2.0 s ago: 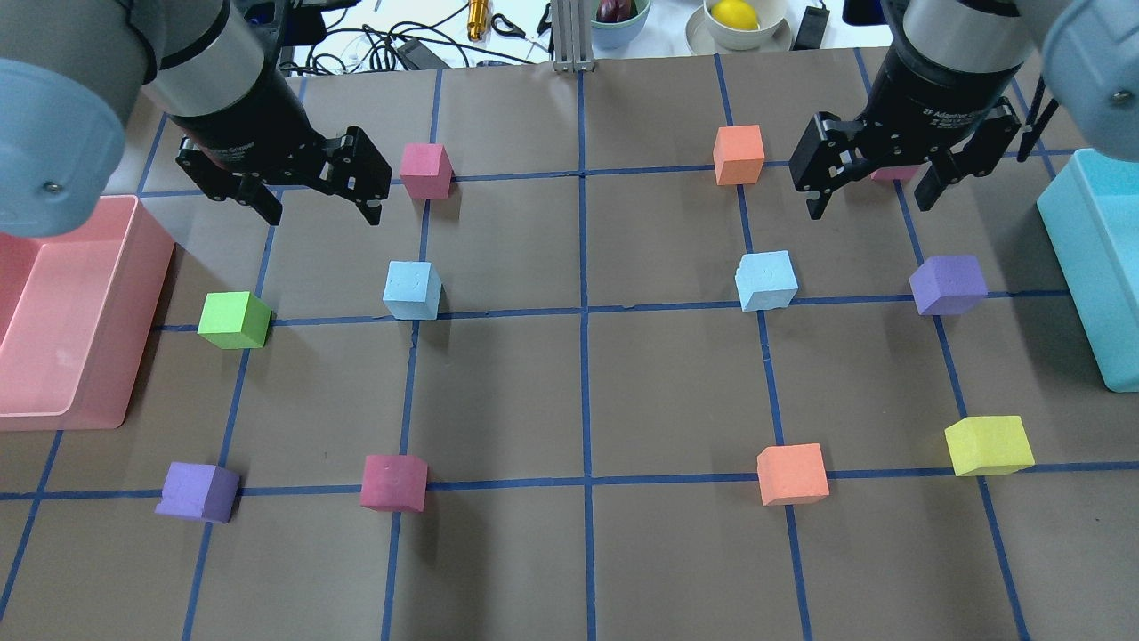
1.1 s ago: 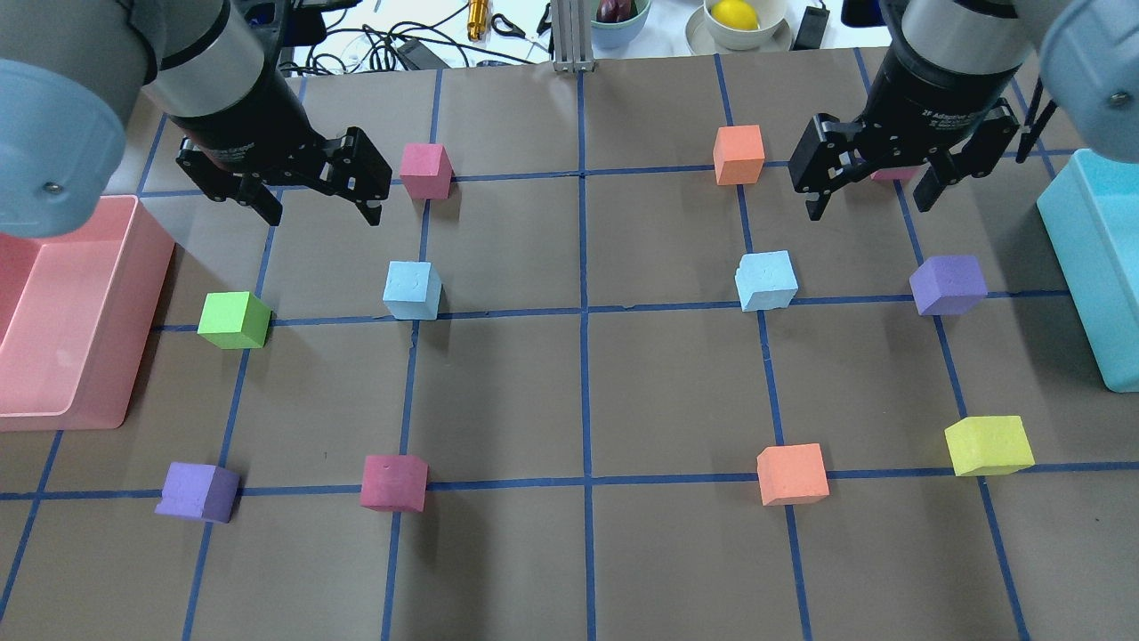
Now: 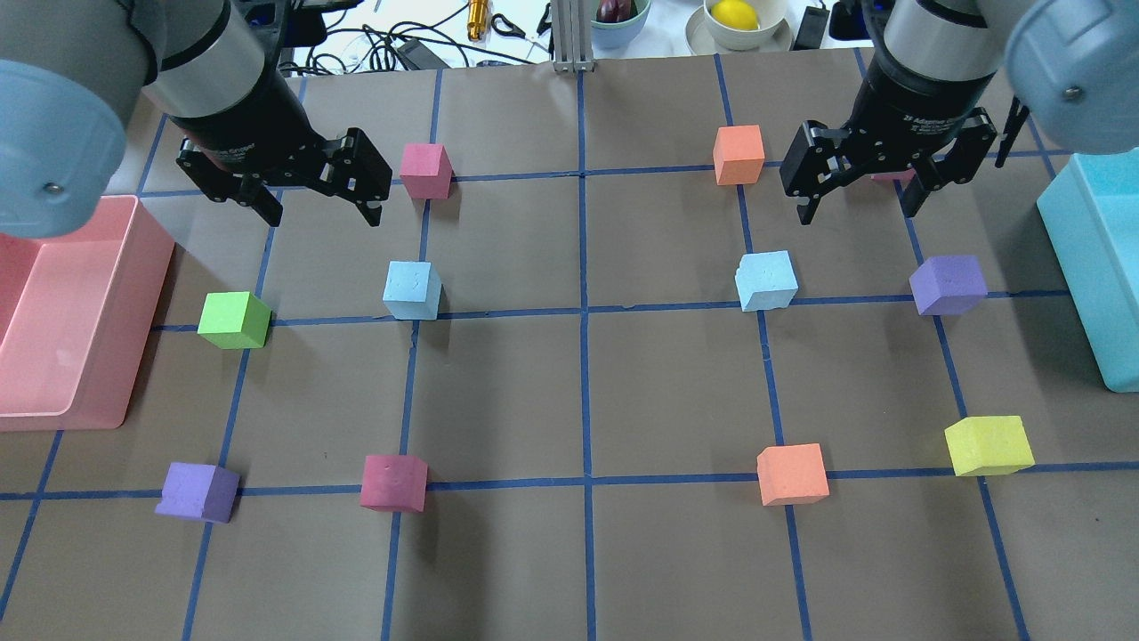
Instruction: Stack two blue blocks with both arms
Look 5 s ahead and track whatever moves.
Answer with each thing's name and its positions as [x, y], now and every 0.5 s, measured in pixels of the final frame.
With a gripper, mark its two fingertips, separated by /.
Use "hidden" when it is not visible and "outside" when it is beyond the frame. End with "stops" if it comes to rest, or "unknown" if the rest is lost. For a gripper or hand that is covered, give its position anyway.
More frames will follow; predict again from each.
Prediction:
light blue block: [765, 280] [765, 280] [765, 280] [765, 280] [765, 280] [759, 257] [751, 226] [673, 212] [603, 212] [592, 221] [591, 224]
robot's right gripper: [805, 215]/[899, 209] [773, 199]/[852, 193] [753, 218]/[820, 209] [743, 262]/[805, 252] [738, 274]/[798, 265] [749, 275]/[785, 269] [734, 222]/[769, 220] [653, 199]/[687, 200] [591, 204]/[624, 206] [580, 213]/[612, 214] [578, 215]/[612, 217]

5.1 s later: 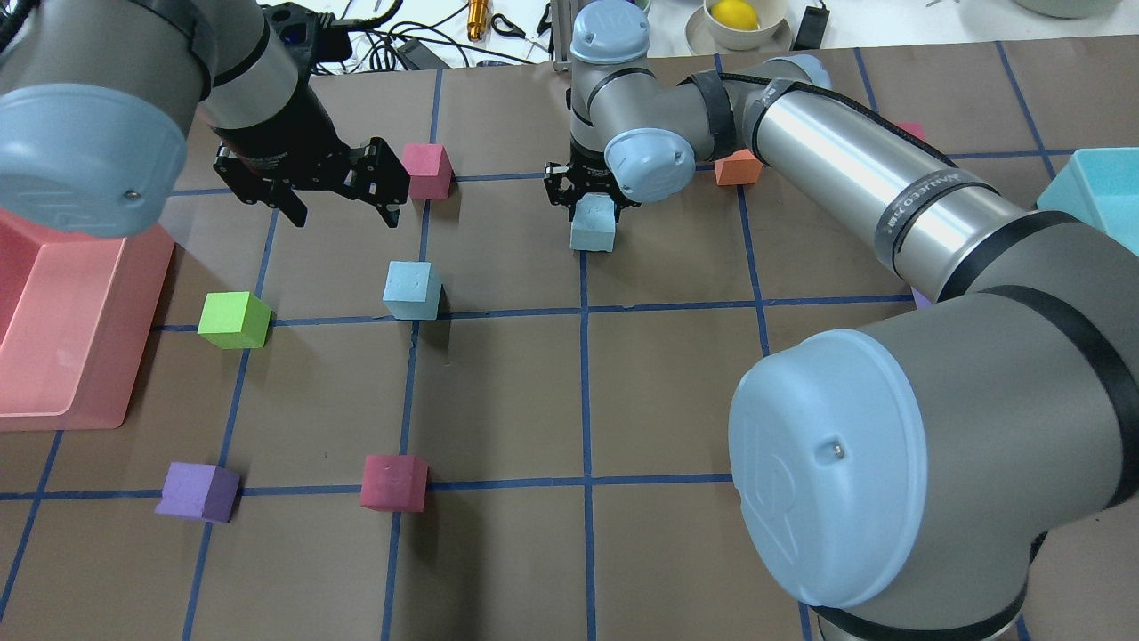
light blue block: [411, 290] [411, 290] [411, 290] [411, 290] [411, 290] [458, 234] [514, 194] [585, 195] stops
robot's left gripper: [309, 220]/[393, 220] [351, 233]/[421, 236] [365, 262]/[427, 268] [386, 279]/[444, 283] [400, 288]/[441, 290] [417, 245]/[450, 240] [505, 186]/[539, 180] [568, 194]/[601, 190] [572, 203]/[606, 199] [561, 207]/[618, 195] [543, 181]/[606, 165]
robot's right gripper: [576, 215]/[615, 216] [568, 205]/[627, 207] [617, 167]/[683, 169] [692, 159]/[769, 159] [744, 198]/[832, 199] [802, 200]/[896, 200] [808, 221]/[906, 220] [815, 228]/[912, 224] [815, 223]/[913, 224] [814, 222]/[912, 223] [812, 214]/[910, 214]

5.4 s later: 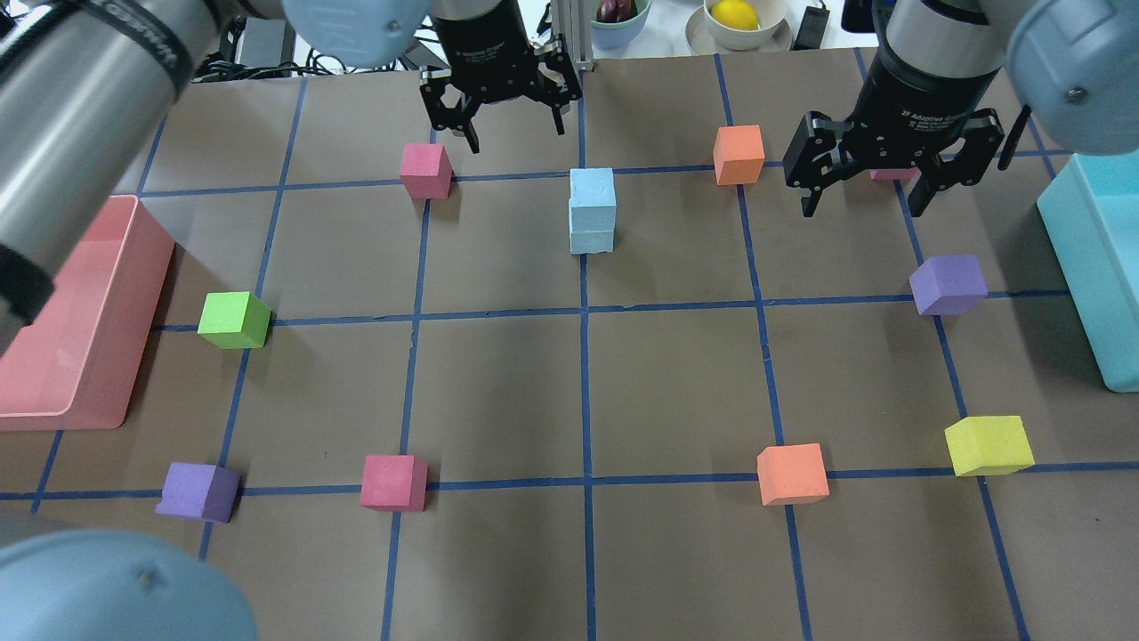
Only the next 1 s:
robot's left gripper: [478, 148]/[555, 131] [394, 205]/[485, 194] [321, 229]/[412, 226]

